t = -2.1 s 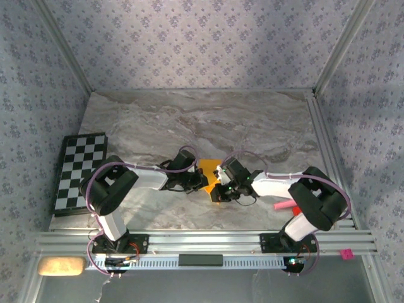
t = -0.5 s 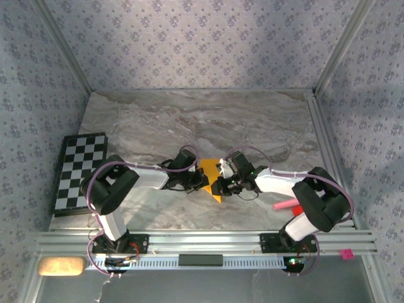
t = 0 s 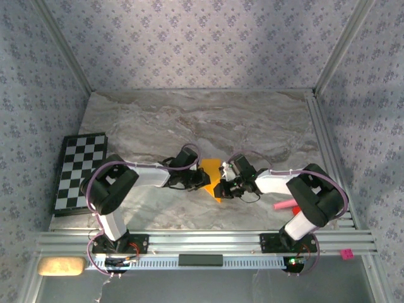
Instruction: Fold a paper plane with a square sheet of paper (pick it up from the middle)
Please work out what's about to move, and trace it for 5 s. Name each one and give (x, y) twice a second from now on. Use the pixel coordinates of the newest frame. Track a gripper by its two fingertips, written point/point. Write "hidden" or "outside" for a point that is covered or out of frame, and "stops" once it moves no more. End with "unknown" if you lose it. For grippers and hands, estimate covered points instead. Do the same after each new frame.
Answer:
robot's left gripper: (207, 184)/(210, 183) (211, 183)/(212, 182) (208, 185)/(209, 185) (200, 179)/(201, 178) (191, 171)/(194, 170) (207, 184)/(209, 183) (203, 183)/(204, 183) (192, 179)/(193, 178) (200, 174)/(202, 173) (202, 181)/(203, 180) (202, 181)/(203, 180)
robot's right gripper: (214, 196)/(214, 196) (214, 195)/(214, 195) (214, 195)/(214, 195) (214, 194)/(214, 194) (214, 194)/(214, 194) (214, 194)/(214, 194) (214, 194)/(214, 194) (214, 194)/(214, 194) (214, 194)/(214, 194) (214, 194)/(214, 194) (207, 190)/(207, 190)

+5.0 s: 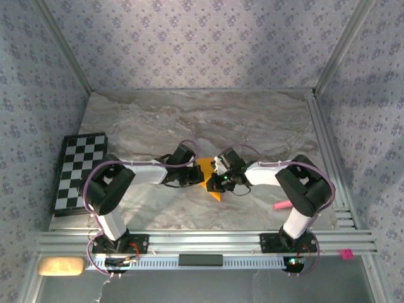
robot's left gripper: (202, 181)/(203, 180) (200, 180)/(201, 179) (200, 180)/(201, 179) (200, 180)/(201, 179) (200, 185)/(202, 184) (187, 174)/(193, 171) (188, 177)/(194, 174) (187, 177)/(193, 173) (190, 177)/(197, 171) (193, 176)/(199, 171) (197, 171)/(200, 168)
robot's right gripper: (207, 190)/(207, 190) (209, 191)/(209, 191) (207, 190)/(207, 190) (216, 200)/(217, 200) (224, 192)/(228, 193) (218, 184)/(223, 185) (214, 183)/(218, 183) (215, 180)/(215, 180) (215, 177)/(215, 177) stops

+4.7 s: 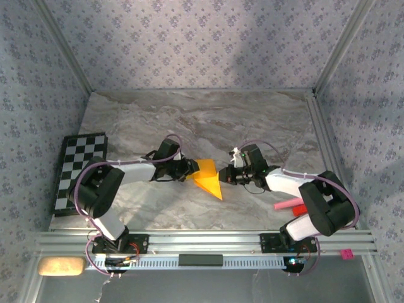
robot's left gripper: (194, 174)/(199, 170) (198, 169)/(200, 168) (199, 165)/(199, 165) (198, 165)/(199, 164) (198, 165)/(199, 164) (198, 165)/(199, 164) (198, 165)/(199, 164) (198, 165)/(199, 164) (198, 165)/(199, 164) (196, 167)/(200, 163) (191, 166)/(197, 161)
robot's right gripper: (217, 177)/(217, 177) (218, 177)/(221, 178) (222, 176)/(232, 175) (211, 191)/(218, 185) (209, 189)/(215, 184) (212, 189)/(216, 185) (215, 190)/(218, 187) (214, 189)/(217, 186) (215, 189)/(217, 187) (216, 188)/(216, 188) (214, 188)/(214, 188)

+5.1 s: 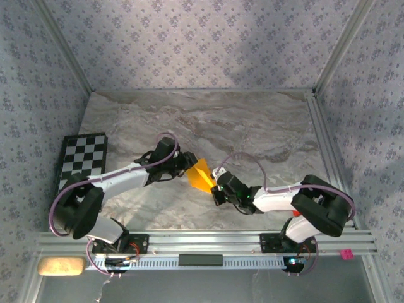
robot's left gripper: (191, 167)/(196, 161) (193, 165)/(195, 163) (198, 169)/(199, 169) (199, 172)/(200, 171) stops
robot's right gripper: (213, 189)/(213, 189) (209, 188)/(209, 188) (206, 187)/(206, 187) (206, 187)/(207, 187) (206, 187)/(206, 187) (206, 187)/(206, 187) (206, 187)/(206, 187) (206, 187)/(206, 187) (205, 187)/(207, 187) (208, 190)/(210, 190) (209, 192)/(211, 192)

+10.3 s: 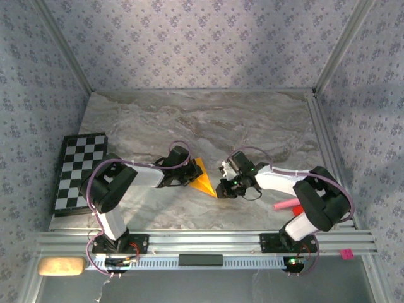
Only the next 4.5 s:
robot's right gripper: (217, 196)/(218, 196) (208, 186)/(208, 186) (207, 192)/(207, 192) (208, 194)/(208, 194) (215, 200)/(216, 200) (203, 182)/(203, 182) (205, 186)/(205, 186) stops

